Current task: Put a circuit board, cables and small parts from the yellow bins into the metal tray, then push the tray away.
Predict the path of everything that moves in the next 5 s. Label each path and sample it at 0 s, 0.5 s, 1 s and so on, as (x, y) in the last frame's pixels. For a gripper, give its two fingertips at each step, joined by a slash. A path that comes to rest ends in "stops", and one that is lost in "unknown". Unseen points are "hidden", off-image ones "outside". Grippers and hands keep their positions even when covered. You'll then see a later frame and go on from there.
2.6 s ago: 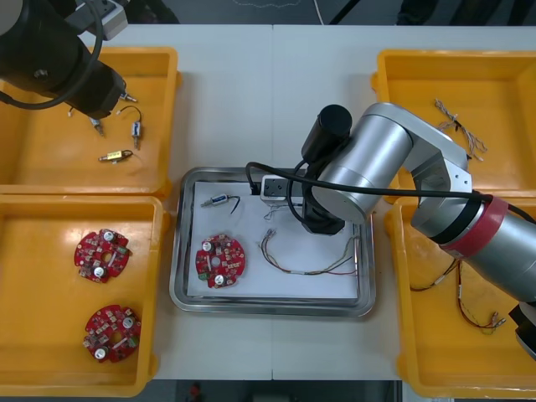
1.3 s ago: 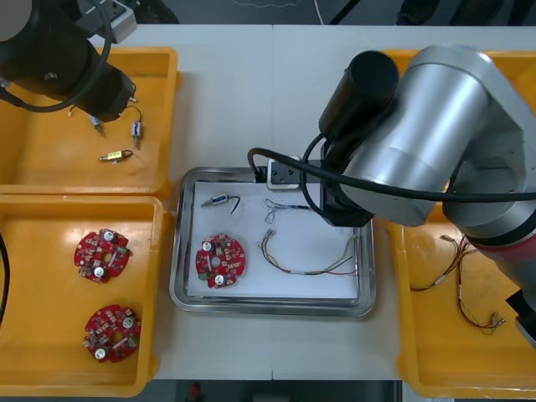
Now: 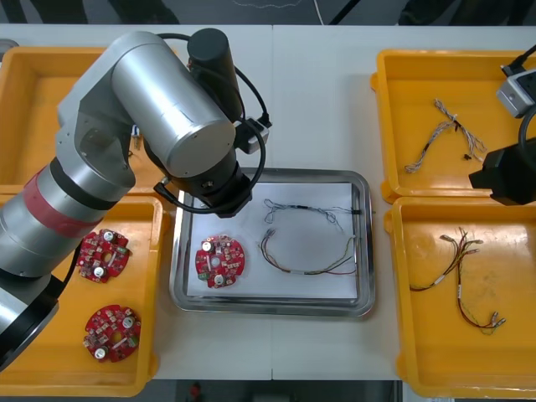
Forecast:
robot's left gripper: (227, 201)/(221, 196) (242, 207)/(236, 202) (245, 213)/(238, 207) (250, 216)/(230, 199) (222, 171)/(197, 158) (150, 151)/(122, 142) (73, 165)/(43, 160) (15, 192)/outside (0, 224)/outside stops
robot's right gripper: (474, 182)/(505, 171) (498, 210)/(532, 207) (519, 230)/outside (524, 234)/outside (519, 236)/outside (495, 226)/(525, 224) (412, 224)/(437, 208) (334, 262)/(352, 237) (294, 295)/(300, 263) (279, 311)/(280, 281) (269, 318)/(269, 288)

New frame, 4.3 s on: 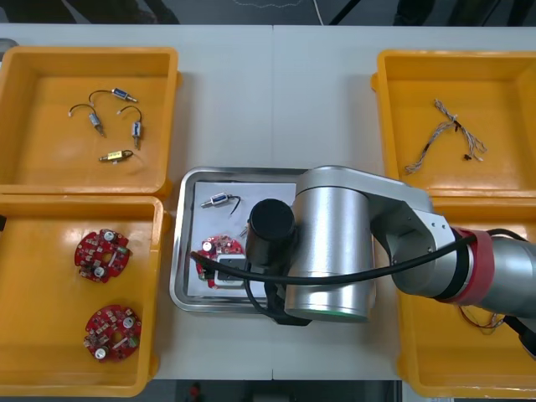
metal tray with white liner: (273, 242) (273, 242) (273, 242) (273, 242) (272, 235) (272, 213) (272, 190) (273, 168) (276, 147) (275, 130) (274, 116)
round red circuit board: (220, 261) (220, 261) (220, 261) (220, 261) (220, 255) (221, 232) (222, 209) (225, 185) (230, 163) (230, 147) (228, 133)
small blue solenoid: (220, 201) (220, 201) (220, 201) (220, 201) (220, 196) (221, 176) (222, 157) (225, 136) (230, 117) (230, 102) (229, 89)
small yellow solenoid: (258, 220) (258, 220) (258, 220) (258, 220) (258, 215) (258, 194) (259, 172) (259, 159) hidden hidden hidden
grey cable harness: hidden (310, 213) (310, 213) (310, 213) (310, 208) (310, 187) (309, 166) (311, 146) (315, 129) (314, 114) (312, 106)
multicoloured cable harness: hidden (308, 257) (308, 257) (308, 257) (308, 251) (308, 228) (308, 206) (309, 183) (312, 164) (310, 148) (308, 133)
robot's right gripper: (282, 303)/(283, 272) (276, 318)/(276, 288) (269, 322)/(270, 292) (269, 316)/(270, 297) (269, 307)/(269, 298) (274, 281)/(274, 273) (272, 258)/(272, 250) (274, 227)/(274, 220) (275, 205)/(275, 199) (274, 185)/(274, 178) (271, 172)/(271, 165)

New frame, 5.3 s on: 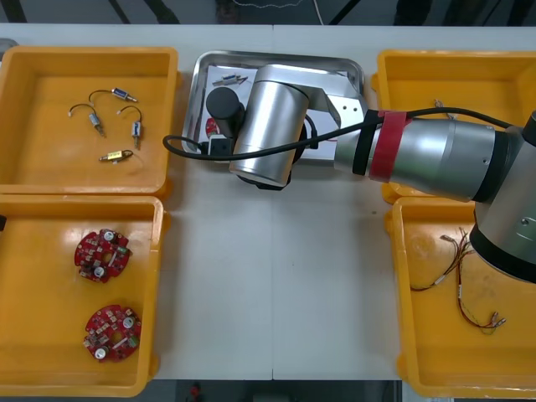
metal tray with white liner: (274, 107) (276, 98) (275, 94) stops
round red circuit board: (227, 125) (230, 116) (229, 110) stops
small blue solenoid: (229, 80) (232, 71) (232, 66) stops
multicoloured cable harness: (307, 125) (309, 116) (307, 112) (306, 110) hidden (306, 110) stops
robot's right gripper: (270, 165)/(270, 159) (274, 154)/(274, 148) (268, 151)/(268, 145) (266, 159)/(268, 135) (257, 167)/(260, 141) (299, 185)/(309, 158) (346, 172)/(371, 155) (433, 184)/(464, 180) (503, 205)/outside (514, 223)/outside (511, 224)/outside

